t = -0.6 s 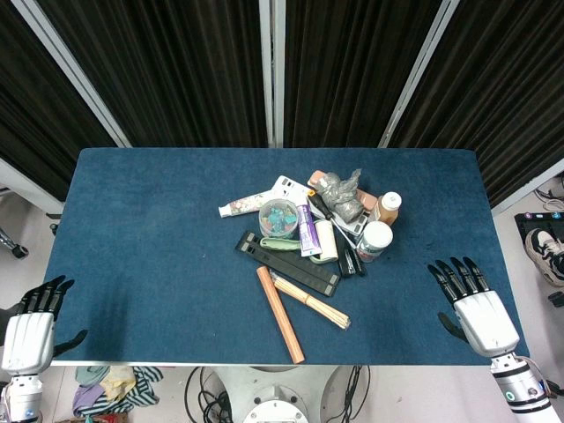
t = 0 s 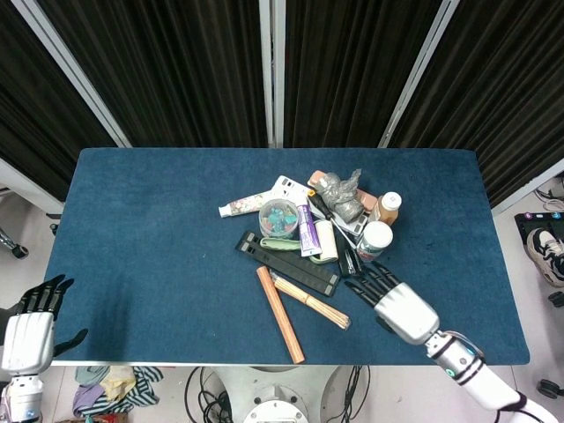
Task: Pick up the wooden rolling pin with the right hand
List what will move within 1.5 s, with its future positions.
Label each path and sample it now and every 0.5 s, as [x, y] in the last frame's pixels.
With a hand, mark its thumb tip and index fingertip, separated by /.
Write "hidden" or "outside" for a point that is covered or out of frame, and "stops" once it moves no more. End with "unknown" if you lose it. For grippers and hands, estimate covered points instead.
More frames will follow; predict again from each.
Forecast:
wooden rolling pin: [280, 315] [280, 315] [279, 315] [237, 303]
left robot hand: [87, 330]/[73, 280] [77, 338]/[60, 287] stops
right robot hand: [377, 319]/[345, 283] [284, 327]/[256, 315] [285, 323]/[267, 320] [245, 309]/[225, 305]

